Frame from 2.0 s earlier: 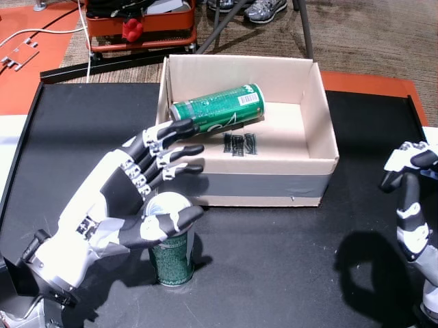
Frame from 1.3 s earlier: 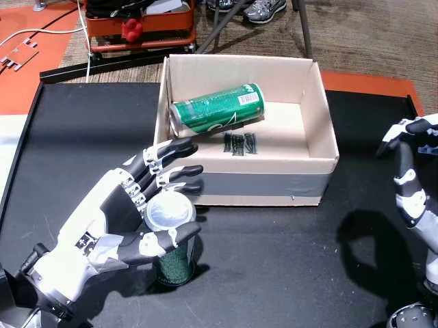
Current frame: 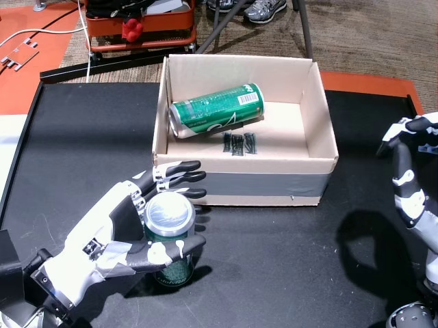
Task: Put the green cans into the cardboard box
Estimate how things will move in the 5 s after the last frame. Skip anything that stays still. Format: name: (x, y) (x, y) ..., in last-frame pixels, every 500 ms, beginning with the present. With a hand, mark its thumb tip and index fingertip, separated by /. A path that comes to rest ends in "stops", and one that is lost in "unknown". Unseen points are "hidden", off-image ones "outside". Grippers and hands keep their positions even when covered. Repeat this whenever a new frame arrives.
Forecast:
left robot hand: (205, 240)/(200, 165) (208, 236)/(205, 171) (212, 246)/(209, 185) (213, 259)/(213, 200) (218, 262)/(218, 210) (217, 252)/(216, 220) (217, 244)/(213, 230) (216, 242)/(208, 234) (213, 237)/(213, 223) (212, 232)/(214, 217) (210, 232)/(213, 216)

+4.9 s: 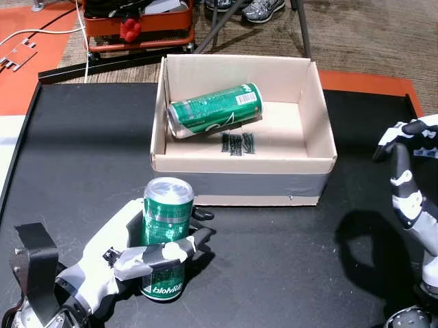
green can: (166, 240) (166, 240) (163, 239) (167, 214) (178, 155) (189, 95) (221, 45) (251, 23) (250, 55) (231, 94) (227, 96)
left robot hand: (210, 232)/(213, 216) (210, 231)/(212, 216) (207, 227)/(209, 218) (207, 210)/(213, 197) (213, 176)/(228, 140) (219, 141)/(243, 83) (246, 86)/(263, 53) (272, 55)/(280, 46) (260, 85)/(271, 65) (236, 120)/(255, 71) (233, 123)/(252, 74)
right robot hand: (400, 146)/(374, 160) (404, 144)/(376, 163) (404, 142)/(377, 162) (404, 137)/(376, 159) (401, 130)/(372, 152) (399, 123)/(369, 144) (401, 122)/(369, 144) (401, 123)/(368, 145) (398, 122)/(366, 145) stops

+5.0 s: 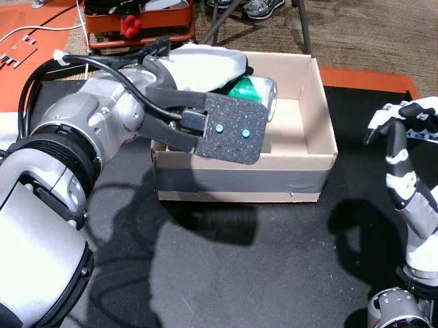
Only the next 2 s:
green can: (227, 96) (225, 98) (225, 123) (230, 136) (231, 137)
left robot hand: (233, 123)/(252, 74) (231, 124)/(250, 75) (230, 124)/(255, 70) (228, 123)/(255, 68) (226, 112)/(256, 67)

